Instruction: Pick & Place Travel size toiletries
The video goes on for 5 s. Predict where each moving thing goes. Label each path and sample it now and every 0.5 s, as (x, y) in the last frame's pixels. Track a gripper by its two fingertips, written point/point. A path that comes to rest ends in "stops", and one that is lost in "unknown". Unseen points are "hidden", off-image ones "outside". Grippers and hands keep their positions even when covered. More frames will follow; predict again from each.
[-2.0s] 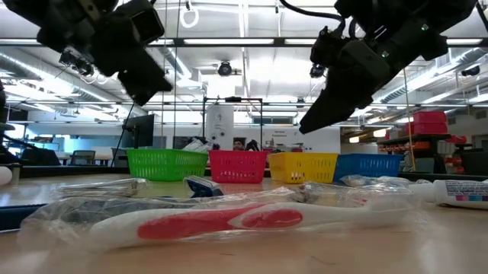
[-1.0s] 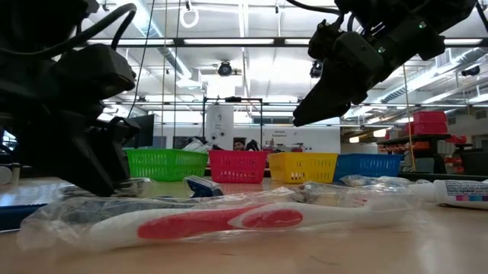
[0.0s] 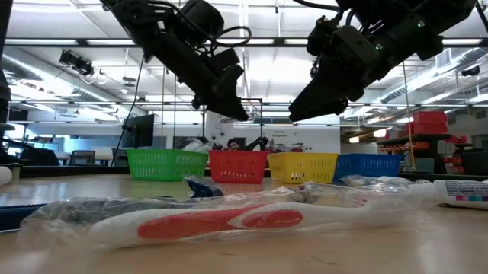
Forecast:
white toothpaste tube: (462, 193) (462, 193) (462, 193) (462, 193) (462, 193) (462, 193) (462, 193) (462, 193) (462, 193) (459, 192) (375, 125)
robot's left gripper: (244, 119)/(246, 119) (238, 160)/(240, 160) (236, 162)/(242, 164) (226, 96)/(230, 94) (190, 109)/(192, 107) (182, 120)/(182, 116) (190, 111)/(191, 107) stops
robot's right gripper: (290, 110)/(290, 118) (290, 111)/(291, 119) (291, 112)/(291, 119) (291, 114)/(293, 123) (334, 94)/(332, 104) (358, 96)/(355, 111) (412, 74)/(398, 103) outside/(468, 153) outside/(469, 187) outside/(476, 208) (379, 125)/(374, 131)

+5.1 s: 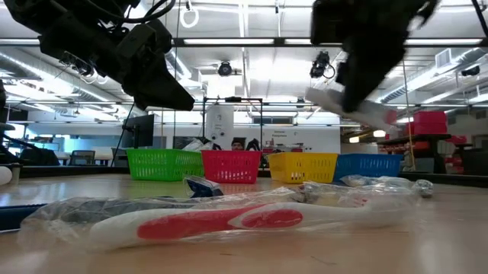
white toothpaste tube: (354, 108) (297, 121) (299, 155) hidden hidden hidden hidden hidden hidden hidden hidden
blue disposable razor: (116, 205) (116, 205) (116, 205) (116, 205) (116, 205) (116, 205) (119, 205) (136, 202) (152, 199) (201, 155) (234, 122)
robot's left gripper: (192, 108)/(193, 103) (192, 108)/(193, 103) (192, 108)/(193, 103) (192, 108)/(193, 103) (187, 106)/(188, 96) (189, 86)/(187, 70) (156, 165)/(135, 148) (116, 217)/(91, 223) (147, 208)/(145, 208) (200, 153)/(199, 154) (227, 135)/(228, 136)
robot's right gripper: (343, 112)/(340, 116) (288, 122)/(292, 122) (292, 148)/(298, 148) (267, 127)/(273, 132) (266, 98)/(263, 111) (275, 107)/(272, 119) (281, 114)/(279, 126) (284, 100)/(279, 114) (287, 98)/(281, 112) (253, 80)/(250, 87) (273, 55)/(271, 62)

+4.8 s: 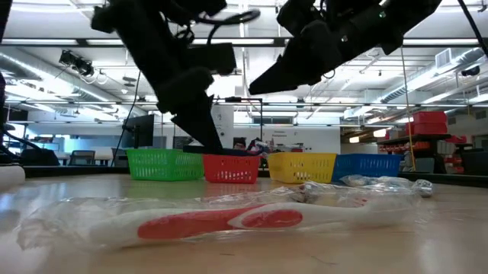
blue disposable razor: (226, 151) (247, 79) (276, 31) (281, 21) (281, 14) (281, 14) (280, 19) (291, 52) (321, 102) (355, 135) (364, 155)
robot's left gripper: (219, 152)/(219, 152) (241, 83)/(243, 82) (270, 37)/(272, 36) (278, 26)/(279, 24) (280, 18)/(281, 16) (279, 17)/(281, 15) (278, 19)/(281, 16) (273, 39)/(276, 34) (263, 59)/(266, 55) stops
robot's right gripper: (251, 87)/(250, 90) (303, 58)/(302, 64) (297, 26)/(292, 42) (293, 13)/(289, 29) outside/(284, 13) (282, 4)/(280, 13) (281, 9)/(280, 12) (279, 41)/(279, 43) (318, 95)/(320, 95) (351, 134)/(353, 134) (359, 158)/(363, 158)

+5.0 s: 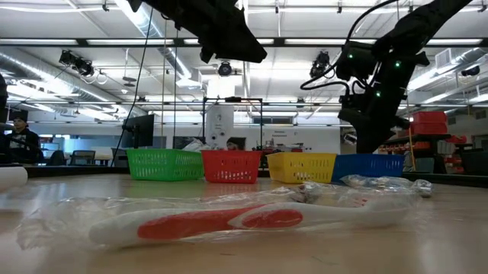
wrapped red and white toothbrush: (226, 219) (226, 219) (226, 219) (226, 219) (226, 219) (231, 218) (228, 192) (215, 164) (202, 146) (189, 128) (191, 115)
robot's left gripper: (261, 60)/(265, 57) (258, 66)/(262, 62) (258, 68)/(261, 64) (241, 78)/(243, 73) (209, 54)/(210, 46) (194, 37)/(194, 27) (196, 37)/(197, 28) (198, 39)/(198, 27) (208, 134)/(207, 122) (208, 135)/(206, 123) (207, 135)/(206, 131)
robot's right gripper: (359, 158)/(363, 158) (345, 148)/(353, 148) (320, 90)/(316, 101) (309, 67)/(299, 87) (343, 69)/(306, 109) (345, 215)/(310, 212) (310, 208)/(308, 208) (252, 136)/(252, 136) (240, 135)/(240, 135) (229, 129)/(229, 129) (220, 121)/(220, 121)

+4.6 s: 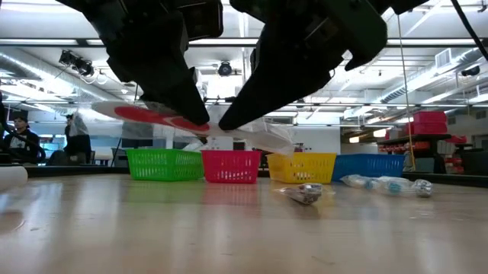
wrapped red and white toothbrush: (187, 125) (193, 113) (199, 101) (204, 89) (193, 83) (177, 116) (183, 142) (186, 148) stops
robot's left gripper: (208, 135)/(206, 124) (206, 135)/(206, 133) (214, 137)/(214, 136) (219, 99)/(220, 98) (195, 70)/(196, 70) (185, 120)/(186, 120) (188, 141)/(190, 140) (185, 146)/(191, 144) (190, 119)/(196, 115) (193, 113)/(199, 108) (195, 112)/(201, 106)
robot's right gripper: (225, 125)/(225, 125) (220, 120)/(220, 120) (216, 119)/(217, 120) (261, 40)/(263, 45) (280, 70)/(285, 71) (277, 100)/(282, 100) (265, 92)/(270, 95) (268, 95)/(272, 98) (277, 76)/(268, 84) (327, 153)/(285, 153) (320, 187)/(276, 179)

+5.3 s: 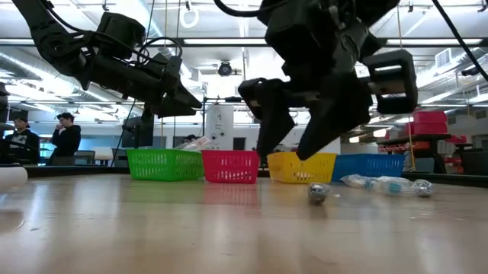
wrapped metal nail clipper: (319, 193) (310, 185) (301, 178) (294, 172) hidden hidden hidden hidden hidden hidden hidden
robot's right gripper: (301, 155)/(264, 153) (324, 196)/(282, 190) (312, 209)/(290, 206) (262, 145)/(256, 144) (219, 111)/(221, 113) (221, 146)/(226, 147) (216, 126)/(224, 127) (290, 100)/(284, 111) (373, 78)/(365, 112) outside outside

